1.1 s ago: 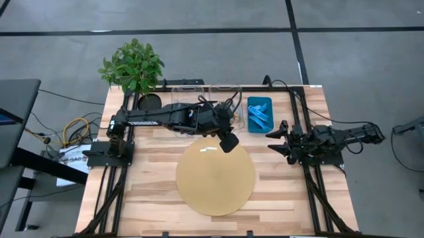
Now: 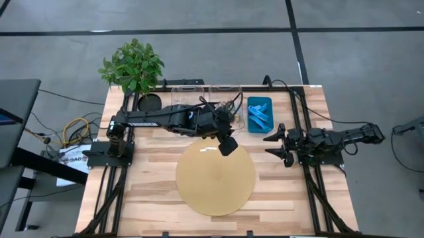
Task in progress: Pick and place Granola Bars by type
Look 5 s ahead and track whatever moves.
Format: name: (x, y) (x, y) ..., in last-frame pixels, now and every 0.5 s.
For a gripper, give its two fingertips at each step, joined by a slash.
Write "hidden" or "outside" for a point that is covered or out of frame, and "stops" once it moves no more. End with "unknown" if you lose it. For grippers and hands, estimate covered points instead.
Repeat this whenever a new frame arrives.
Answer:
robot's left gripper: (232, 128)/(233, 131) (227, 130)/(229, 133) (219, 156)/(219, 159) (194, 166)/(194, 169) (171, 163)/(171, 165) (169, 161)/(169, 163) (166, 159)/(165, 162) (164, 155)/(163, 158) stops

